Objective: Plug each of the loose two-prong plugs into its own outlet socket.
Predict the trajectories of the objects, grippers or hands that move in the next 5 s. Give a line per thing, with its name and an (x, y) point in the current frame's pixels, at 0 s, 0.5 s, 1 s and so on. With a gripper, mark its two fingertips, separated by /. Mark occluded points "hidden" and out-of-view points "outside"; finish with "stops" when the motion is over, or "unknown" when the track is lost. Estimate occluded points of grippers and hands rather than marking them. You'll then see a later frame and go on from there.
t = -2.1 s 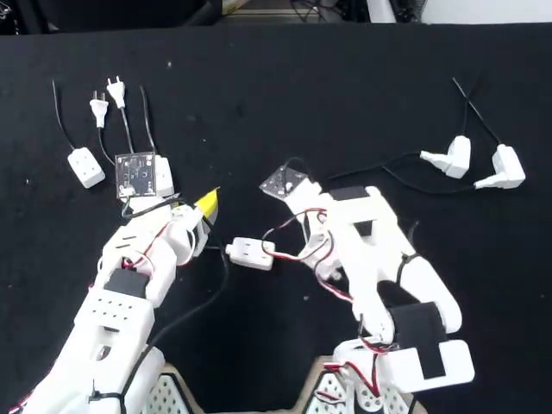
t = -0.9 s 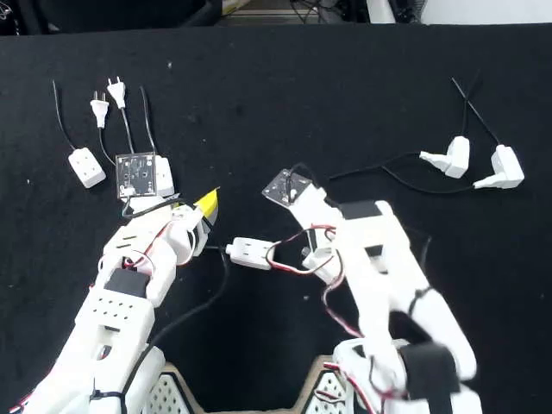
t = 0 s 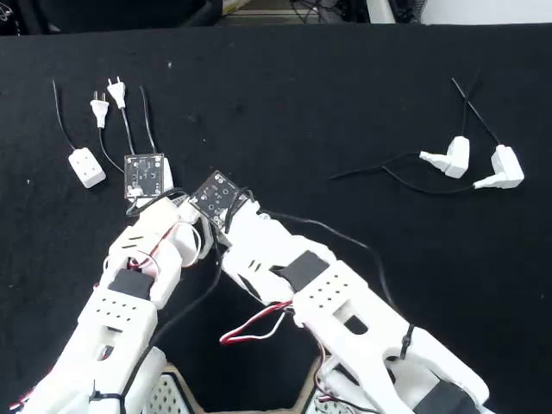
white two-prong plug with black cord: hidden hidden (228, 240) (233, 240) (253, 233) (277, 225) (285, 233) (298, 227) hidden hidden hidden
left gripper: (185, 195)/(225, 191) (188, 196)/(228, 191) (190, 197)/(229, 192) (191, 197)/(232, 194) (193, 198)/(233, 198) stops
right gripper: (222, 245)/(230, 236) (219, 241)/(228, 232) (222, 245)/(232, 235) (227, 244)/(240, 232) (249, 238)/(261, 228) (270, 231)/(283, 222) (278, 239)/(291, 231) (297, 236)/(309, 230) (318, 259)/(330, 253) (326, 281)/(338, 275) (327, 286)/(339, 280)

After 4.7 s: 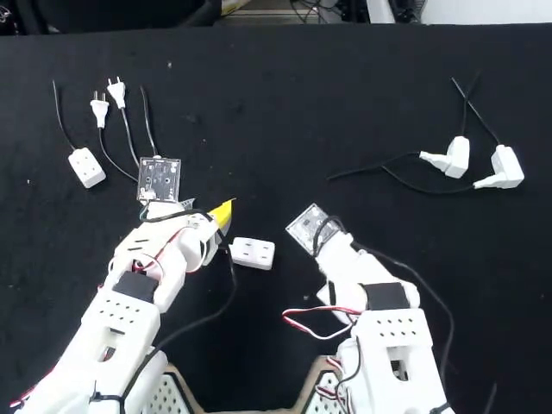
white outlet socket with black cord: (251, 253) (251, 253) (251, 253) (251, 253) hidden (251, 253) (251, 253) (250, 243) (250, 233) (249, 226) (247, 223)
left gripper: (195, 198)/(235, 199) (195, 198)/(235, 199) (195, 198)/(235, 199) (177, 208)/(215, 207) (170, 213)/(208, 212) (175, 217)/(214, 217) (177, 218)/(216, 218) (175, 217)/(214, 217) (173, 215)/(213, 216) (168, 215)/(208, 215) (160, 219)/(200, 215)
right gripper: (327, 283)/(339, 277) (328, 288)/(340, 282) (330, 268)/(342, 262) (281, 274)/(291, 265) (248, 286)/(256, 277) (268, 257)/(279, 248) (256, 279)/(265, 269) (260, 265)/(269, 256) (263, 252)/(273, 243) (269, 243)/(279, 235) (276, 241)/(287, 233)

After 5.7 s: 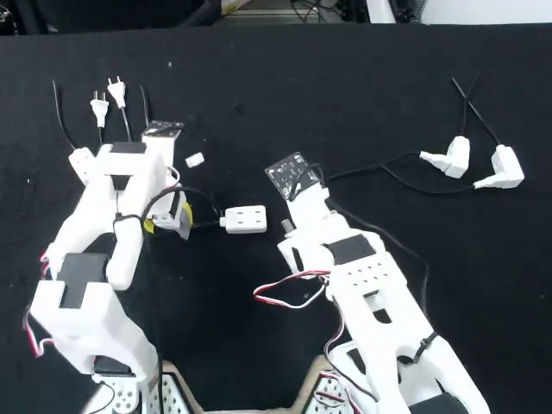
white two-prong plug with black cord: (292, 232) (277, 239) (263, 244) (258, 239) (252, 238) (247, 245) (245, 250) (248, 253) (249, 254) stops
left gripper: (148, 224)/(188, 215) (163, 225)/(203, 213) (169, 223)/(210, 212) (169, 215)/(209, 211) (175, 209)/(213, 210) (194, 207)/(230, 211) (206, 206)/(242, 214) (209, 209)/(245, 220) stops
right gripper: (285, 238)/(298, 230) (272, 244)/(283, 235) (258, 249)/(269, 240) (252, 246)/(264, 236) (245, 246)/(258, 235) (240, 253)/(253, 242) (238, 258)/(251, 246) (240, 260)/(253, 248) stops

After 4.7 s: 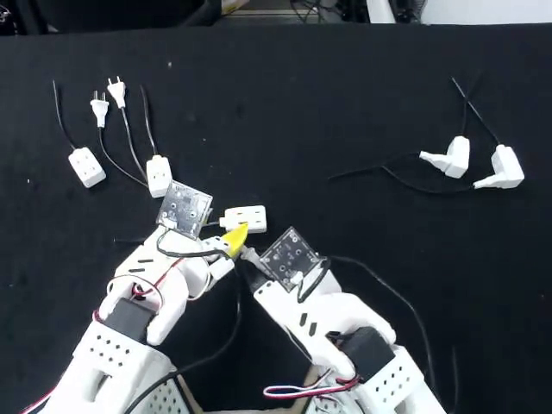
white two-prong plug with black cord: (253, 257) (252, 256) hidden (287, 291) hidden hidden hidden hidden hidden hidden hidden
left gripper: (212, 209)/(248, 223) (210, 207)/(245, 219) (211, 212)/(244, 225) (147, 194)/(185, 185) (117, 195)/(152, 181) stops
right gripper: (242, 261)/(256, 249) (241, 261)/(256, 248) (237, 221)/(246, 214) (261, 234)/(270, 227) (268, 271)/(281, 255) (273, 285)/(289, 265) (271, 300)/(286, 276) (269, 308)/(283, 282) (268, 311)/(280, 286) (277, 253)/(288, 240) (281, 238)/(293, 226)

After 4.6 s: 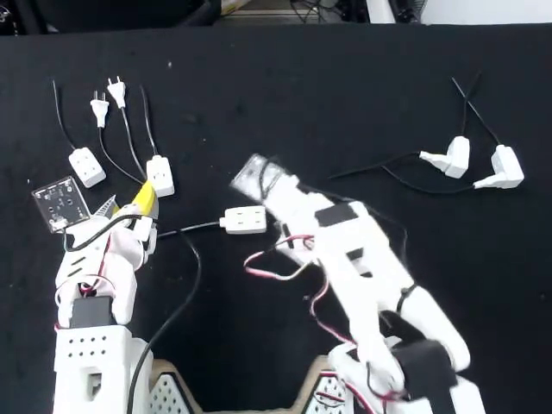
left gripper: (115, 195)/(149, 179) (115, 195)/(149, 179) (115, 195)/(149, 179) (115, 195)/(149, 179) (115, 195)/(149, 179) (115, 195)/(149, 179) (122, 195)/(157, 180) (142, 194)/(178, 181) (157, 193)/(195, 184) (167, 194)/(205, 190) (177, 195)/(216, 195)
right gripper: (279, 239)/(291, 229) (281, 237)/(294, 225) (281, 238)/(294, 226) (281, 238)/(294, 227) (281, 239)/(293, 228) (281, 239)/(291, 229) (270, 243)/(280, 233) (245, 252)/(255, 241) (228, 258)/(239, 246) (224, 257)/(237, 244) (220, 257)/(235, 242)

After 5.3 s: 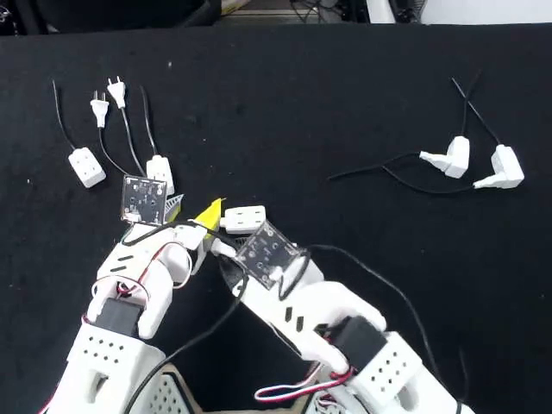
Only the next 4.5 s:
white two-prong plug with black cord: (225, 250) (225, 250) (224, 250) (224, 249) (224, 248) (230, 246) (244, 238) (251, 231) hidden (253, 234)
left gripper: (183, 195)/(223, 198) (182, 195)/(222, 198) (181, 194)/(220, 196) (181, 193)/(220, 195) (183, 191)/(221, 195) (179, 193)/(218, 193) (162, 195)/(202, 190) (150, 199)/(189, 194) (153, 205)/(191, 202) (153, 203)/(191, 199)
right gripper: (218, 256)/(234, 241) (217, 256)/(233, 241) (216, 255)/(232, 240) (216, 255)/(232, 239) (217, 254)/(232, 239) (224, 253)/(238, 238) (237, 245)/(249, 233) (245, 237)/(257, 227) stops

